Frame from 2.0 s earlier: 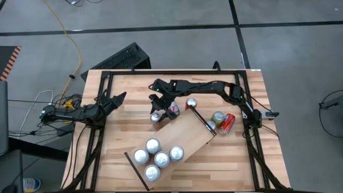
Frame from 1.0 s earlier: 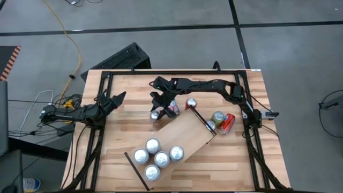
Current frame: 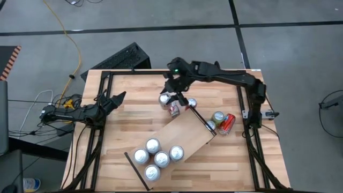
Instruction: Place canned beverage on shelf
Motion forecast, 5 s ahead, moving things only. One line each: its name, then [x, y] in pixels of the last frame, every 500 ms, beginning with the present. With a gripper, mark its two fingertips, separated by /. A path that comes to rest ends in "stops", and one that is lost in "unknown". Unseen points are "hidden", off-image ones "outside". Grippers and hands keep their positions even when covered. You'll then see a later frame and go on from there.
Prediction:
silver soda can: [165, 101] [169, 113] [170, 127] [170, 133] [170, 136] [168, 139] [167, 137] [167, 137] [167, 138] stops
robot's right gripper: [165, 103]/[162, 96] [170, 120]/[166, 113] [172, 131]/[166, 124] [172, 134]/[166, 128] [172, 137]/[166, 131] [171, 140]/[164, 135] [170, 140]/[163, 134] [170, 140]/[161, 133] stops

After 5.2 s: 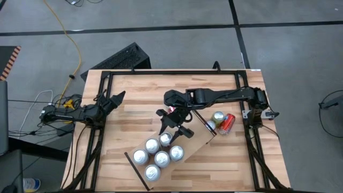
silver Diet Coke can: [172, 107] [172, 107] [172, 107] [172, 107] [172, 107] [172, 107] [173, 106] [175, 106] [176, 103] [175, 98] [174, 92]
robot's right gripper: [169, 143]/[161, 136] [169, 142]/[160, 135] [170, 142]/[161, 135] [172, 143]/[162, 133] [166, 111]/[159, 98] [161, 90]/[162, 80] [169, 100]/[174, 92] [170, 106]/[175, 98] [172, 107]/[176, 99] [168, 101]/[168, 95] [179, 89]/[175, 83]

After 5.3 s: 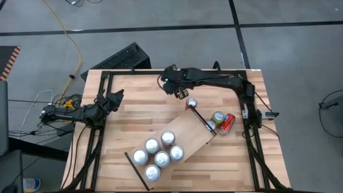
silver Diet Coke can: [174, 88] [171, 79] [171, 76] [169, 78] [167, 81] [165, 85] [162, 88] [160, 91] [159, 93] [158, 95] [158, 96]
robot's left gripper: [123, 93]/[123, 90] [121, 90]/[121, 87] [122, 92]/[124, 91] [124, 94]/[122, 89] [128, 95]/[124, 91] [125, 91]/[119, 86] [121, 86]/[113, 82] [132, 92]/[130, 94] [148, 94]/[143, 93] [155, 98]/[150, 94] [158, 103]/[153, 97]
robot's right gripper: [175, 85]/[172, 77] [171, 80]/[169, 71] [173, 79]/[172, 69] [172, 81]/[170, 71] [169, 85]/[166, 76] [167, 90]/[164, 81] [166, 92]/[163, 83] [162, 92]/[159, 83] [160, 99]/[155, 92] stops

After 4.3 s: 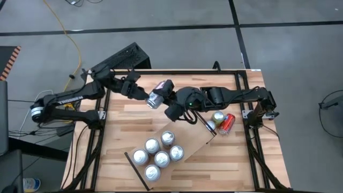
silver Diet Coke can: [158, 95] [158, 96] [158, 95] [158, 94] [158, 93] [158, 94] [157, 96] [156, 96] [153, 94] [145, 94] [156, 96]
robot's left gripper: [153, 98]/[148, 95] [158, 102]/[153, 96] [158, 105]/[153, 99] [159, 103]/[154, 97] [159, 103]/[155, 96] [159, 103]/[155, 97] [158, 104]/[152, 98] [158, 102]/[151, 99] [158, 95]/[149, 101] [149, 95]/[133, 106] [160, 97]/[143, 102]
robot's right gripper: [160, 99]/[156, 92] [160, 98]/[156, 91] [159, 98]/[155, 92] [160, 96]/[155, 90] [160, 94]/[155, 87] [160, 95]/[154, 85] [164, 90]/[159, 79] [175, 89]/[175, 74] [178, 86]/[177, 72] [179, 84]/[173, 67] [177, 85]/[174, 68]

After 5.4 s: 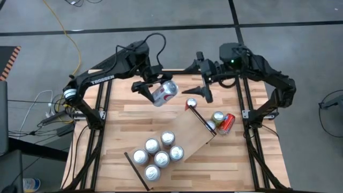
silver Diet Coke can: [165, 94] [165, 95] [165, 99] [165, 101] [164, 104] [164, 105] [164, 106] [166, 106] [176, 103] [187, 100] [191, 103]
robot's left gripper: [167, 96]/[153, 99] [167, 97]/[153, 99] [166, 101]/[153, 102] [166, 104]/[153, 104] [166, 108]/[153, 108] [165, 108]/[153, 108] [165, 109]/[153, 108] [167, 106]/[155, 105] [170, 91]/[161, 91] [168, 86]/[161, 85] [168, 84]/[162, 83]
robot's right gripper: [182, 90]/[180, 73] [177, 96]/[175, 80] [177, 100]/[173, 83] [174, 106]/[169, 89] [173, 106]/[168, 92] [173, 106]/[168, 93] [173, 109]/[167, 98] [174, 108]/[169, 97] [177, 104]/[173, 93] [187, 104]/[183, 94] [196, 112]/[191, 102]

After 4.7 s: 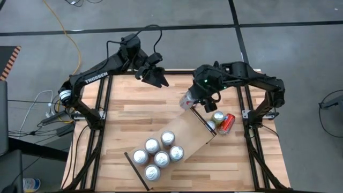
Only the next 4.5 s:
silver Diet Coke can: [191, 99] [191, 105] [191, 112] [191, 119] [191, 119] [191, 119] [191, 119] [191, 119] [187, 120] [183, 121]
robot's left gripper: [168, 85]/[161, 83] [168, 84]/[162, 83] [168, 84]/[162, 83] [169, 84]/[162, 83] [169, 83]/[163, 83] [164, 76]/[156, 78] [150, 67]/[142, 74] [141, 60]/[134, 68] [142, 61]/[136, 69] [142, 62]/[137, 70]
robot's right gripper: [193, 102]/[189, 93] [197, 117]/[191, 108] [193, 121]/[187, 112] [193, 125]/[185, 114] [202, 107]/[198, 94] [206, 100]/[206, 100] [203, 112]/[203, 112] [198, 119]/[198, 119] [193, 120]/[193, 120] [191, 118]/[191, 118]

